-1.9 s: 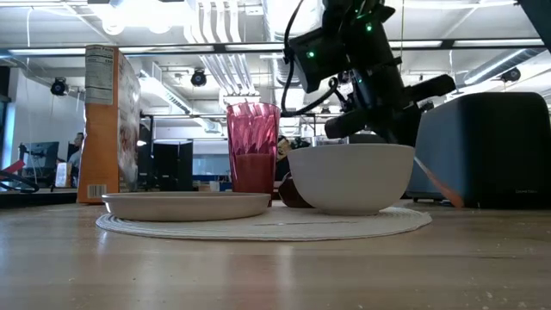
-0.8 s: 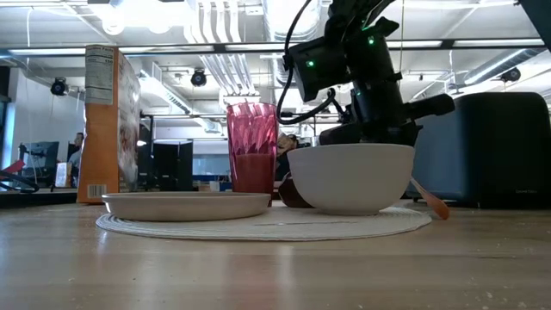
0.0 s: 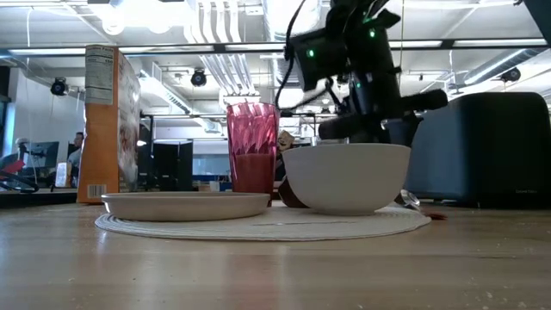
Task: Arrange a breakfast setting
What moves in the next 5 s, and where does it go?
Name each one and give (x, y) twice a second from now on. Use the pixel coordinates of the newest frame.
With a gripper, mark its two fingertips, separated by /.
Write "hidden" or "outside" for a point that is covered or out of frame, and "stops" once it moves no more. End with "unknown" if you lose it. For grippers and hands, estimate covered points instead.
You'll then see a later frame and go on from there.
large white bowl: (346, 177) (346, 177) (346, 177) (346, 177) (346, 177) (346, 175) (346, 174) (332, 177) stops
robot's left gripper: outside outside outside outside (125, 41)/(120, 35) (129, 65)/(124, 60) stops
robot's right gripper: (403, 166)/(412, 162) (361, 126)/(366, 125) (363, 89)/(366, 90) (362, 95)/(364, 100) (367, 120)/(368, 123) (372, 136)/(372, 140) (394, 168)/(394, 171) (387, 133)/(385, 138) (414, 129)/(411, 135) (436, 145)/(433, 150) (451, 149)/(448, 154)

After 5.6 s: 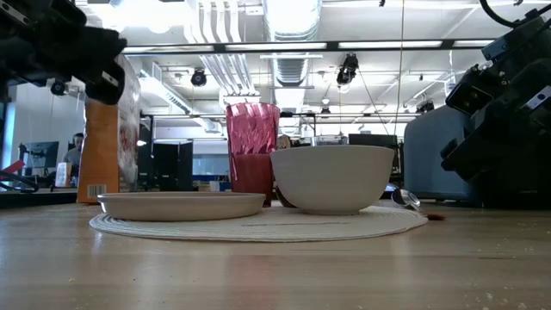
robot's left gripper: (124, 44)/(119, 39) (113, 14)/(107, 9) (110, 8)/(104, 2) (110, 8)/(104, 2) (110, 8)/(104, 2) (123, 20)/(118, 15) (138, 37)/(135, 32) (145, 50)/(143, 46) stops
robot's right gripper: (456, 159)/(451, 163) (446, 130)/(441, 134) (442, 57)/(437, 63) (454, 11)/(447, 19) outside/(454, 4) (433, 24)/(430, 30) (421, 47)/(420, 52) (423, 61)/(424, 65) (423, 61)/(424, 65) (422, 64)/(422, 68) (420, 67)/(421, 71)

